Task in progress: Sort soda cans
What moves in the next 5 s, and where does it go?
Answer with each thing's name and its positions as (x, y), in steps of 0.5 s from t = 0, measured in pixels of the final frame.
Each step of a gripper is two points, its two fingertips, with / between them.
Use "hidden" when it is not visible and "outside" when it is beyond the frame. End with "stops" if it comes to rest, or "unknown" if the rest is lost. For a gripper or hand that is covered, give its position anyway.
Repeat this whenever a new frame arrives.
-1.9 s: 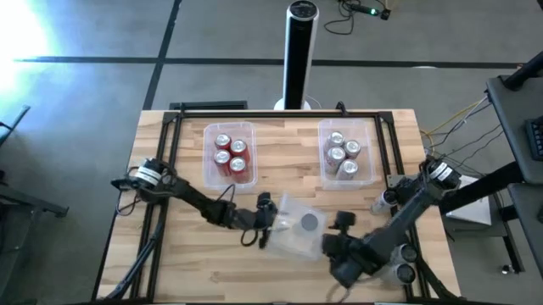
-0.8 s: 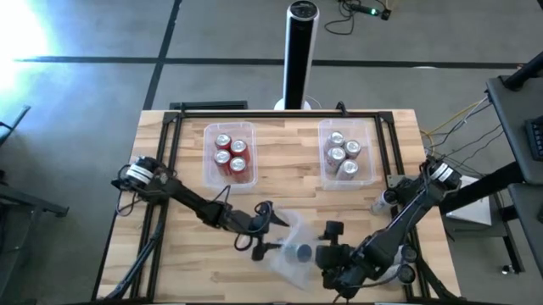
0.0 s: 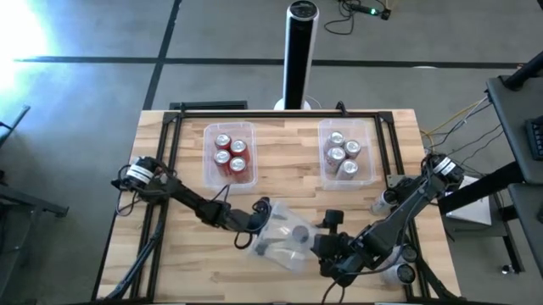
clear plastic bin: (283, 236) (275, 221) (275, 230) (279, 234) (283, 238) (271, 230) (259, 222) (255, 223) (250, 224) (253, 226) (268, 228)
slim silver can with dark top: (297, 238) (285, 225) (275, 230) (280, 237) (286, 244) (277, 237) (268, 229) (265, 233) (263, 235) (266, 235) (281, 233)
clear plastic bin: (230, 157) (227, 156) (226, 154) (226, 154) (226, 154) (226, 154) (225, 153) (222, 150) (220, 147) stops
red soda can: (225, 147) (223, 145) (222, 143) (222, 143) (222, 143) (222, 143) (222, 142) (221, 139) stops
red soda can: (240, 152) (238, 151) (237, 150) (237, 150) (237, 150) (237, 150) (236, 149) (235, 147) stops
red soda can: (224, 163) (221, 161) (221, 159) (221, 159) (221, 159) (221, 159) (220, 158) (218, 154) (216, 151) stops
red soda can: (239, 170) (237, 169) (235, 167) (235, 167) (235, 167) (235, 167) (234, 166) (231, 163) (228, 161) stops
left gripper: (288, 219)/(285, 240) (272, 200)/(276, 221) (273, 204)/(277, 225) (277, 209)/(280, 230) (281, 213)/(283, 235) (273, 207)/(276, 228) (263, 198)/(267, 219) (253, 195)/(256, 214) (246, 193)/(248, 212) (248, 197)/(252, 215) (263, 203)/(271, 221)
right gripper: (315, 226)/(310, 249) (313, 231)/(313, 252) (307, 235)/(305, 257) (297, 228)/(296, 251) (287, 222)/(286, 244) (274, 209)/(277, 233) (263, 199)/(269, 224) (261, 201)/(267, 225) (260, 203)/(266, 227) (264, 215)/(270, 239) (274, 243)/(278, 269)

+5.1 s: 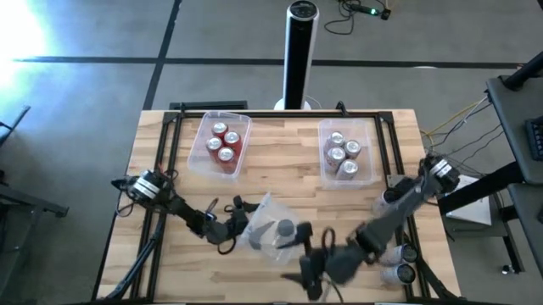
clear plastic bin: (271, 228) (284, 228) (284, 233) (279, 233) (273, 233) (262, 233) (249, 232) (249, 233) (251, 235) (253, 237) (254, 239)
slim silver can with dark top: (283, 233) (292, 229) (288, 231) (284, 231) (280, 231) (266, 231) (250, 232) (247, 236) (248, 238) (250, 240) (252, 242)
left gripper: (266, 204)/(275, 222) (270, 207)/(282, 225) (258, 211)/(264, 230) (246, 222)/(249, 240) (234, 233)/(235, 250) (232, 232)/(232, 249) (237, 225)/(237, 242) (238, 225)/(237, 242) (240, 228)/(239, 245) (241, 231)/(242, 248) (243, 234)/(244, 251)
right gripper: (276, 248)/(280, 275) (291, 233)/(289, 258) (296, 236)/(295, 262) (302, 237)/(301, 259) (307, 237)/(307, 257) (296, 233)/(295, 249) (277, 227)/(276, 240) (277, 225)/(276, 244) (278, 225)/(278, 246) (279, 225)/(280, 247) (280, 225)/(283, 248)

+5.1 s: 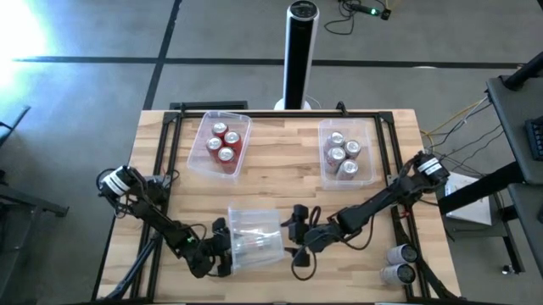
slim silver can with dark top: (252, 242) (250, 246) (250, 245) (247, 244) (240, 245) (240, 245) (241, 246) (241, 246) (241, 246) (241, 246) (243, 240)
left gripper: (243, 235)/(244, 252) (241, 238)/(244, 255) (240, 237)/(243, 255) (240, 236)/(241, 254) (240, 236)/(239, 255) (242, 236)/(238, 255) (246, 236)/(241, 256) (247, 233)/(243, 258) (218, 281)/(216, 301) (216, 279)/(225, 297) (218, 271)/(231, 284)
right gripper: (280, 225)/(283, 248) (287, 221)/(288, 246) (289, 225)/(292, 250) (291, 231)/(295, 255) (294, 232)/(298, 256) (295, 235)/(300, 258) (298, 239)/(303, 263) (296, 248)/(306, 268) (300, 243)/(306, 263) (314, 252)/(319, 271) (320, 258)/(324, 277)

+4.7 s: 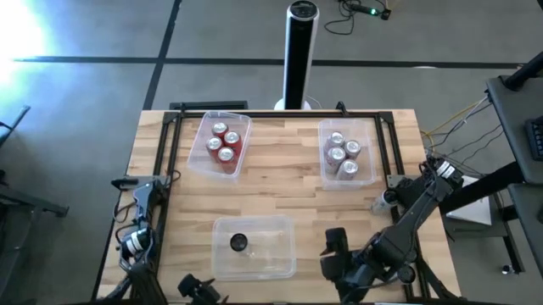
clear plastic bin: (255, 247) (257, 239) (259, 230) (271, 208) (288, 191) stops
slim silver can with dark top: (241, 246) (244, 237) (247, 228) (259, 205) (276, 191) stops
slim silver can with dark top: (384, 202) (384, 202) (384, 202) (384, 202) (384, 202) (384, 202) (384, 202) (384, 203) (383, 205) (379, 212) (339, 214)
left gripper: (215, 279)/(229, 296) (220, 266)/(232, 277) (226, 252)/(236, 258) (237, 229)/(247, 235) (256, 217)/(266, 223) (271, 258)/(273, 264) (287, 299)/(281, 303) (299, 282)/(295, 296) (306, 268)/(304, 288) (294, 265)/(294, 286) (268, 237)/(272, 257)
right gripper: (320, 255)/(324, 274) (319, 260)/(325, 280) (319, 265)/(325, 286) (306, 252)/(316, 273) (320, 229)/(322, 250) (347, 213)/(350, 233) (374, 197)/(379, 215) (377, 196)/(383, 214) (379, 197)/(385, 214) (375, 202)/(382, 219) (336, 205)/(343, 223)

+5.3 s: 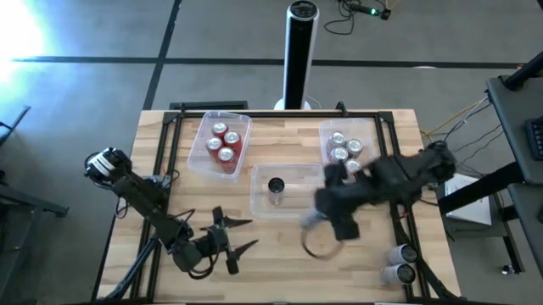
slim silver can with dark top: (316, 216) (305, 202) (294, 189) (293, 183) (294, 185) (292, 187) (295, 191) (295, 194) stops
left gripper: (253, 220)/(259, 240) (246, 219)/(253, 238) (239, 217)/(248, 236) (234, 216)/(245, 234) (233, 216)/(244, 233) (233, 216)/(244, 233) (233, 216)/(244, 233) (234, 216)/(244, 232) (241, 205)/(251, 219) (251, 193)/(260, 202) (249, 197)/(256, 206)
right gripper: (313, 206)/(320, 225) (304, 192)/(308, 211) (294, 179)/(296, 198) (293, 174)/(294, 192) (293, 175)/(295, 194) (290, 177)/(294, 195) (293, 179)/(293, 200) (294, 180)/(290, 203) (296, 188)/(293, 212) (301, 202)/(300, 225) (307, 215)/(308, 238)

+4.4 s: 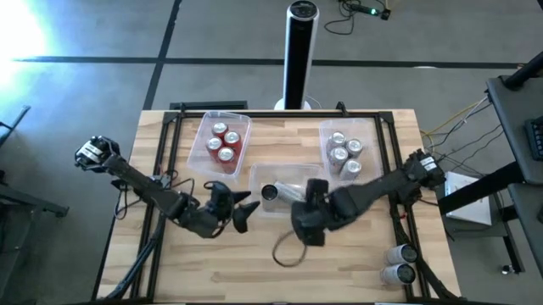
slim silver can with dark top: (270, 197) (270, 197) (270, 197) (270, 195) (271, 194) (271, 194) (271, 191) (271, 188) stops
left gripper: (251, 192)/(260, 202) (249, 197)/(257, 205) (247, 201)/(254, 209) (250, 197)/(256, 204) (237, 200)/(243, 211) (214, 199)/(218, 217) (208, 191)/(211, 208) (207, 182)/(210, 196) (206, 176)/(210, 188) stops
right gripper: (300, 199)/(299, 223) (306, 213)/(306, 236) (312, 226)/(314, 248) (306, 215)/(307, 237) (298, 189)/(297, 212) (287, 178)/(295, 199) (283, 177)/(294, 197) (282, 177)/(291, 198) (282, 178)/(290, 199) stops

